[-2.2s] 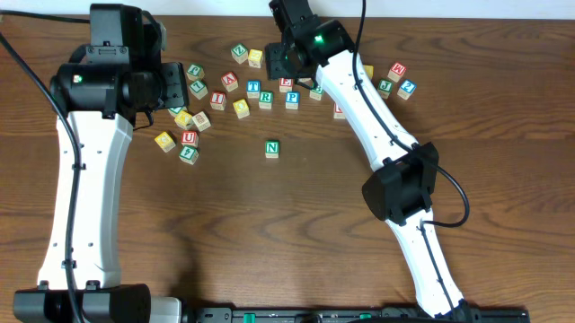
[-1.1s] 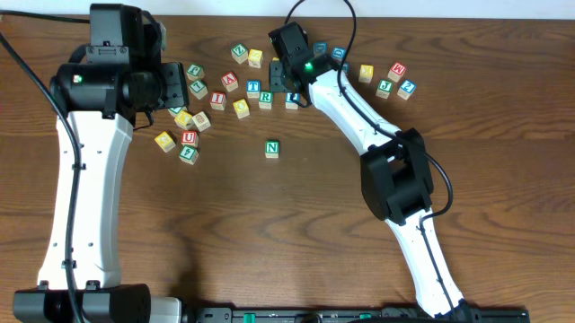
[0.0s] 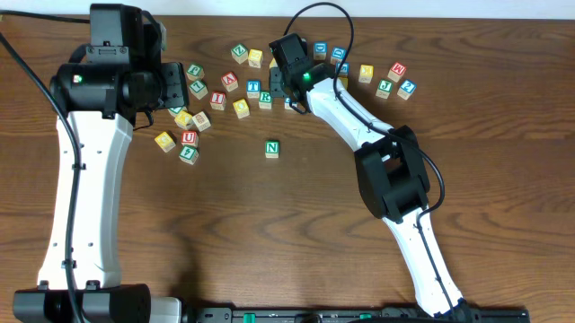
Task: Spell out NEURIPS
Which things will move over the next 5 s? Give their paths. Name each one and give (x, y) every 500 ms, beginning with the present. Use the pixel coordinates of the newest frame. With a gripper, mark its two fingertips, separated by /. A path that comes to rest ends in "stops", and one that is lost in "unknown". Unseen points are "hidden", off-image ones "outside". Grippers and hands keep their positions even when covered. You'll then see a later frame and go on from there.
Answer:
red E block: hidden hidden hidden hidden hidden (308, 106) (303, 126) (298, 146) (296, 150) stops
robot's right gripper: (277, 82)/(292, 82) (278, 79)/(291, 80) (280, 79)/(290, 80) (283, 79)/(292, 79) (285, 72)/(296, 72) (302, 101)/(313, 100) (291, 135)/(301, 134) (289, 146)/(299, 145) (288, 146)/(299, 145) stops

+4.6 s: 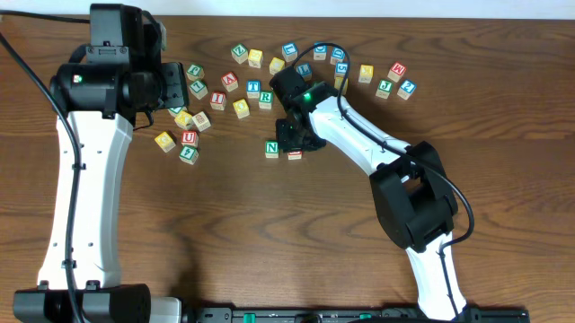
robot's right gripper: (287, 147)/(299, 146) (284, 148)/(298, 148) (298, 138)/(313, 138) (306, 155)/(315, 155) (303, 153)/(312, 154) (298, 153)/(307, 154) (294, 149)/(303, 150) (293, 153)/(304, 153) (285, 164)/(299, 164) (281, 170)/(294, 169) (282, 169)/(293, 168)

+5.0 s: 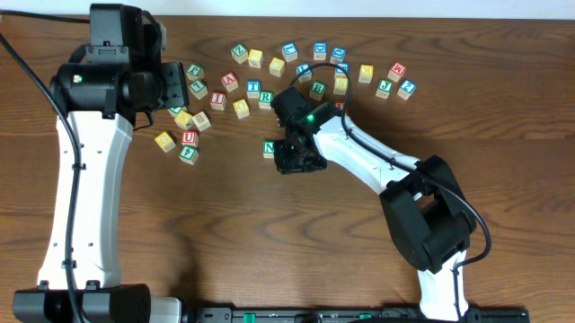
robot's right gripper: (282, 169)/(293, 168) (284, 165)/(295, 164) (284, 162)/(295, 162) (284, 159)/(294, 159) (283, 159)/(294, 159) (293, 108)/(309, 107) (300, 85)/(317, 84) (306, 94)/(321, 94) (322, 95)/(337, 95) (332, 104)/(349, 105) (336, 106)/(344, 106)

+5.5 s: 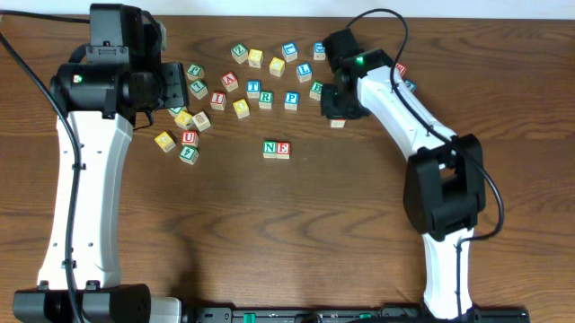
red U block: (338, 119) (305, 151) (303, 149) (303, 149) (303, 149) (303, 149) (303, 149) (298, 150) stops
robot's right gripper: (332, 114)/(341, 114) (300, 146)/(309, 145) (296, 143)/(306, 142) (295, 146)/(308, 146) (305, 132)/(318, 132) (315, 141)/(324, 141) (312, 144)/(322, 144) (307, 146)/(317, 146) (305, 147)/(316, 147) (305, 147)/(315, 147) (307, 121)/(323, 121)

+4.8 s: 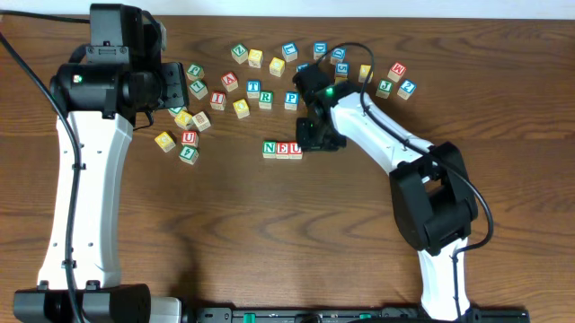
robot's right gripper: (306, 146)/(320, 146) (304, 97)/(320, 97) (303, 95)/(319, 94) (292, 77)/(309, 75) (259, 62)/(275, 58) (257, 89)/(271, 85) (253, 91)/(267, 88) (256, 92)/(270, 89) (260, 97)/(271, 95) (263, 100)/(272, 98) (267, 97)/(276, 96)

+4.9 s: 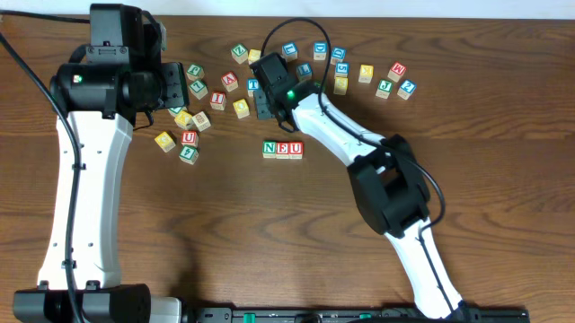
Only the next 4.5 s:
green R block: hidden hidden (318, 137) (319, 142) (318, 148) (317, 150) (317, 150) (314, 151) (310, 153) (308, 153)
robot's right gripper: (267, 101)/(275, 100) (279, 101)/(288, 100) (312, 127)/(321, 126) (313, 140)/(322, 140) (310, 142)/(323, 142) (310, 144)/(321, 143) (324, 128)/(338, 129) (325, 144)/(336, 144) (319, 150)/(331, 150) (324, 157)/(334, 157)

